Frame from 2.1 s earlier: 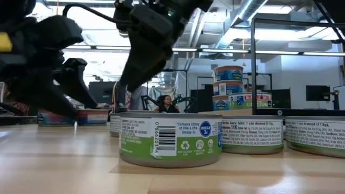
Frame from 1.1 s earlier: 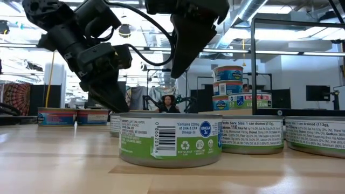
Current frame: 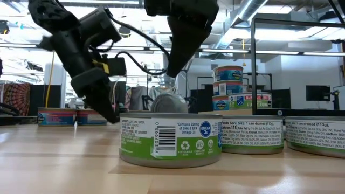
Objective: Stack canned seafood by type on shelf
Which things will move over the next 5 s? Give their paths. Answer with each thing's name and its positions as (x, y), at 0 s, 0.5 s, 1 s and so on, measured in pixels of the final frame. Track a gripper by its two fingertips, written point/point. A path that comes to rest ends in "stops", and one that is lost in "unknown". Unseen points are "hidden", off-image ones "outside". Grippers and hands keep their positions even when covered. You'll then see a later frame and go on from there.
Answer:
green and white tuna can: (170, 112) (171, 112) (175, 112) (185, 112) (192, 99) (198, 66) (238, 68) (248, 74) (249, 79) (249, 84) (249, 85)
robot's left gripper: (115, 123)/(115, 123) (122, 105)/(122, 105) (110, 79)/(111, 77) (101, 66)/(98, 60) (101, 67)/(98, 62) (97, 73)/(93, 69) (99, 71)/(94, 68) (102, 66)/(98, 62) (102, 65)/(97, 61) (102, 65)/(98, 62) (89, 75)/(87, 73)
robot's right gripper: (167, 79)/(171, 79) (186, 82)/(185, 80) (173, 80)/(178, 79) (174, 102)/(183, 102) (185, 114)/(188, 113) (189, 62)/(190, 68) (229, 63)/(230, 73) (233, 69)/(236, 81) (239, 76)/(247, 93) (240, 57)/(250, 77) (238, 13)/(243, 40)

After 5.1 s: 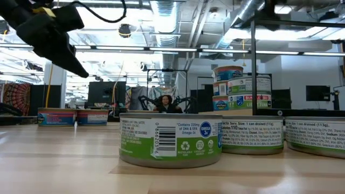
pink and blue salmon can: hidden hidden hidden hidden hidden hidden (128, 110) (129, 114) (129, 119) (128, 119) (123, 113)
robot's left gripper: (89, 77)/(87, 75) (72, 95)/(69, 95) (85, 93)/(82, 96) (129, 99)/(128, 104) (142, 113)/(137, 120) (133, 120)/(133, 121) (127, 112)/(127, 112) (125, 103)/(125, 103) (126, 105)/(124, 109) (116, 117)/(116, 117) (112, 120)/(112, 120)
robot's right gripper: (233, 1)/(237, 28) outside/(196, 11) (191, 22)/(196, 37) (192, 15)/(194, 23) (211, 20)/(214, 26) (216, 23)/(220, 30) (215, 19)/(219, 28) (215, 14)/(218, 24) stops

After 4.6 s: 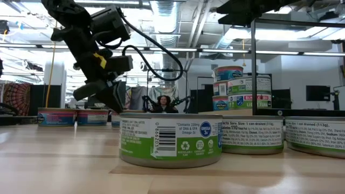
pink and blue salmon can: (128, 119) (121, 112) (125, 111) (129, 110) (129, 110) (119, 111) (133, 100) (188, 50) (221, 45) (229, 52) (231, 55)
robot's left gripper: (115, 117)/(115, 118) (109, 122)/(109, 122) (102, 115)/(102, 115) (148, 77)/(142, 75) (145, 101)/(120, 102) (130, 106)/(116, 106) (135, 96)/(124, 97) (189, 44)/(190, 38) (215, 48)/(218, 37) (225, 54)/(229, 42) (222, 61)/(227, 49)
robot's right gripper: (215, 11)/(217, 22) (215, 11)/(217, 22) (215, 12)/(218, 23) (216, 15)/(218, 26) (217, 18)/(219, 28) (217, 18)/(219, 28) (222, 18)/(223, 28) (245, 18)/(247, 29) (250, 18)/(251, 29) stops

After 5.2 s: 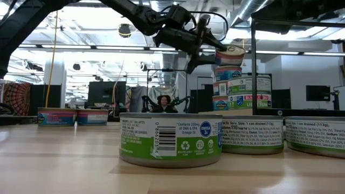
green and white tuna can: (170, 140) (170, 140) (170, 140) (170, 140) (170, 140) (170, 140) (162, 135) (156, 131) (147, 127) (138, 124) (134, 123)
robot's left gripper: (222, 62)/(227, 49) (217, 62)/(225, 48) (207, 48)/(213, 43) (166, 59)/(162, 57) (141, 97)/(134, 85) (157, 116)/(156, 105) (146, 130)/(145, 130) (144, 135)/(144, 135) (149, 123)/(149, 123) (143, 113)/(143, 113) (135, 112)/(135, 112)
robot's right gripper: (250, 17)/(251, 28) (250, 17)/(251, 28) (250, 18)/(251, 29) (251, 14)/(250, 26) outside/(247, 9) outside/(241, 12) outside/(241, 11) outside/(241, 7) outside/(242, 5) stops

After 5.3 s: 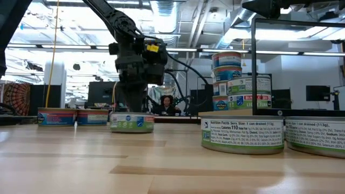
green and white tuna can: (132, 122) (151, 116) (168, 110) (175, 110) (180, 110) (173, 111) (168, 111) (179, 91) (215, 56) (246, 51) (248, 58)
robot's left gripper: (137, 121)/(137, 121) (131, 122)/(131, 122) (146, 89)/(146, 89) (176, 91)/(179, 91) (177, 93)/(179, 93) (174, 85)/(178, 82) (166, 103)/(166, 102) (161, 101)/(161, 101) (207, 48)/(211, 39) (234, 58)/(239, 46) (234, 61)/(239, 49)
robot's right gripper: outside/(242, 5) outside/(241, 6) outside/(239, 6) outside/(239, 6) outside/(239, 7) outside/(239, 6) outside/(239, 6) outside/(239, 6) outside/(247, 1) outside outside

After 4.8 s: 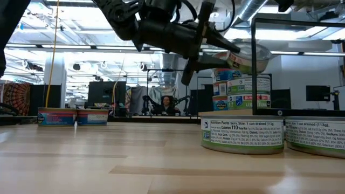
green and white tuna can: (249, 58) (247, 60) (246, 63) (247, 64) (248, 66) (249, 68) stops
pink and blue salmon can: (92, 117) (92, 117) (92, 117) (92, 117) (92, 117) (92, 117) (92, 117) (92, 117) (92, 117) (96, 117) (101, 117)
robot's left gripper: (233, 64)/(239, 52) (231, 69)/(236, 57) (232, 66)/(240, 51) (232, 68)/(241, 48) (227, 74)/(237, 59) (229, 72)/(240, 53) (197, 54)/(204, 49) (103, 76)/(100, 87) (91, 101)/(85, 114) (92, 115)/(89, 119) (84, 122)/(84, 122)

